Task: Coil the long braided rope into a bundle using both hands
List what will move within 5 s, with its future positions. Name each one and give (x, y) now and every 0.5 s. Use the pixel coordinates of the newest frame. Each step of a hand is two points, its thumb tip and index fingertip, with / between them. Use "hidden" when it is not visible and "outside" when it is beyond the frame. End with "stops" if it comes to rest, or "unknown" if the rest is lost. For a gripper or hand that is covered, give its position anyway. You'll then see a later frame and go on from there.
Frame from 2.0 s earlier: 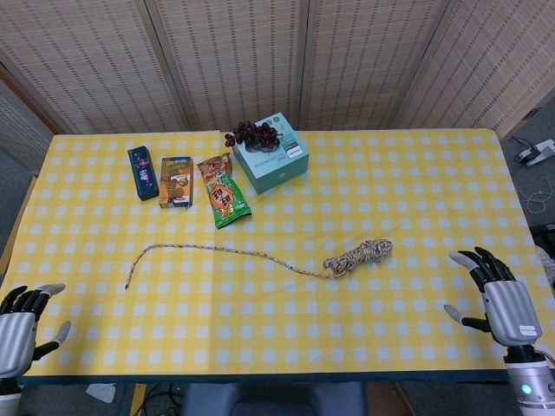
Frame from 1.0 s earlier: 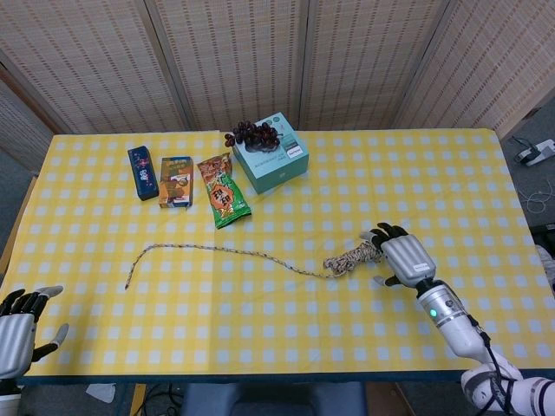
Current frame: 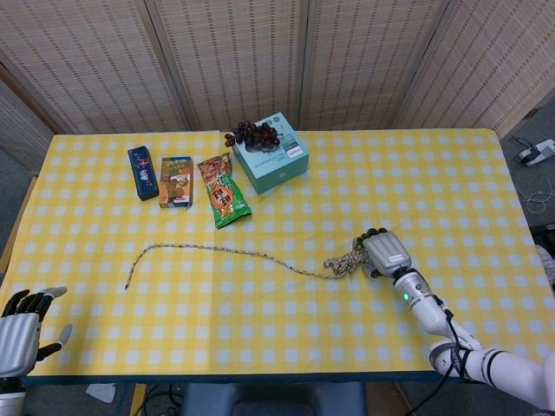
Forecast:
braided rope: (306, 259) (304, 258) (302, 252) (303, 247) (304, 245) (304, 245) (304, 246) (305, 247) (306, 247) (307, 246) (305, 240)
left robot hand: (71, 325)/(67, 289) (79, 314)/(77, 278) (98, 286)/(101, 251) (134, 259)/(139, 232) (151, 249)/(154, 233) (156, 247)/(158, 237) (158, 247)/(158, 240) (159, 247)/(159, 242) (159, 247)/(158, 243) (159, 248)/(158, 244) (151, 245)/(150, 241)
right robot hand: (363, 266)/(354, 245) (361, 262)/(355, 244) (358, 255)/(354, 236) (360, 248)/(357, 231) (360, 246)/(357, 229) (360, 246)/(356, 229) (360, 248)/(356, 231) (362, 249)/(358, 231) (362, 249)/(359, 231) (364, 248)/(361, 231) (361, 242)/(359, 225)

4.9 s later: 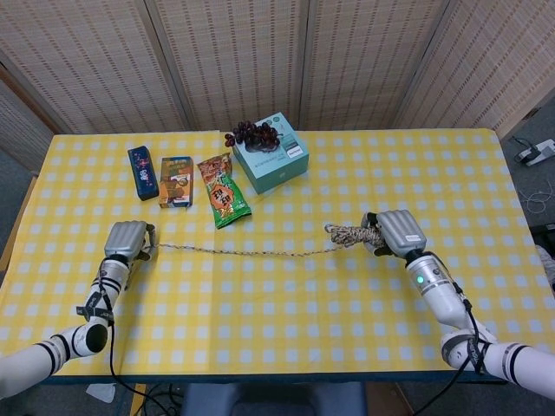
braided rope: (308, 242) (295, 234) (267, 223) (242, 216) (230, 226) (220, 233) (220, 242) (241, 234) (258, 217) (272, 200) (284, 189)
left robot hand: (154, 248)/(153, 244) (141, 233)/(140, 229) (146, 220)/(144, 216) (172, 201)/(171, 195) (209, 180)/(208, 174) (231, 164)/(229, 158) (213, 146)/(212, 140) (180, 155)/(178, 151) (158, 185)/(156, 181) (142, 209)/(140, 205) (134, 222)/(133, 218)
right robot hand: (365, 244)/(362, 226) (347, 238)/(344, 220) (310, 226)/(309, 209) (270, 222)/(268, 203) (244, 231)/(242, 211) (226, 243)/(223, 223) (227, 254)/(222, 234) (248, 246)/(245, 224) (270, 229)/(271, 203) (288, 210)/(291, 183) (300, 197)/(304, 171)

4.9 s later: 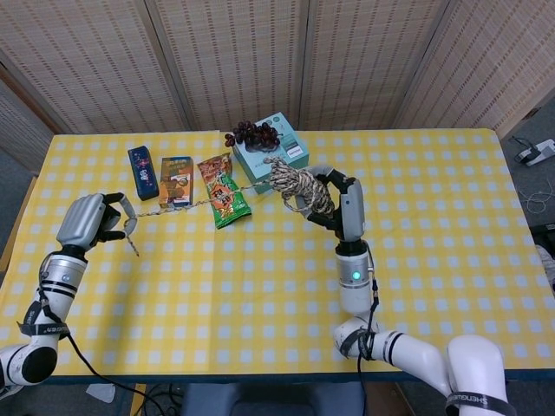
braided rope: (283, 190) (290, 185) (279, 190) (261, 201) (246, 213) (229, 228) (215, 243) (216, 249) (232, 240) (255, 223) (265, 209)
left robot hand: (135, 220)/(134, 216) (128, 231)/(127, 226) (133, 224)/(132, 219) (162, 222)/(161, 216) (202, 211)/(201, 205) (227, 192)/(225, 186) (234, 173)/(231, 167) (218, 158)/(216, 153) (193, 163)/(191, 158) (166, 188)/(165, 183) (150, 209)/(148, 205)
right robot hand: (297, 198)/(301, 172) (310, 193)/(315, 166) (295, 198)/(296, 173) (274, 208)/(273, 184) (255, 220)/(254, 198) (237, 236)/(234, 214) (224, 254)/(218, 231) (227, 262)/(219, 237) (243, 256)/(236, 226) (264, 240)/(259, 206) (275, 223)/(272, 193)

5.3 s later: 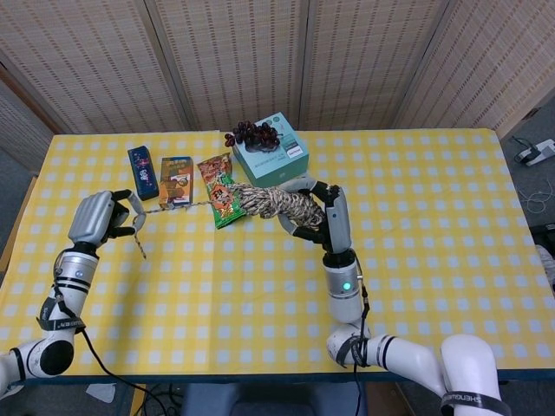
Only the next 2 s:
braided rope: (266, 205) (271, 212) (287, 220) (308, 228) (320, 233)
left robot hand: (144, 216)/(142, 211) (147, 224)/(146, 204) (133, 236)/(126, 189) (99, 255)/(83, 204) (71, 289)/(57, 238)
right robot hand: (280, 216)/(278, 188) (283, 221)/(282, 195) (295, 227)/(295, 203) (312, 235)/(310, 211) (325, 241)/(323, 216)

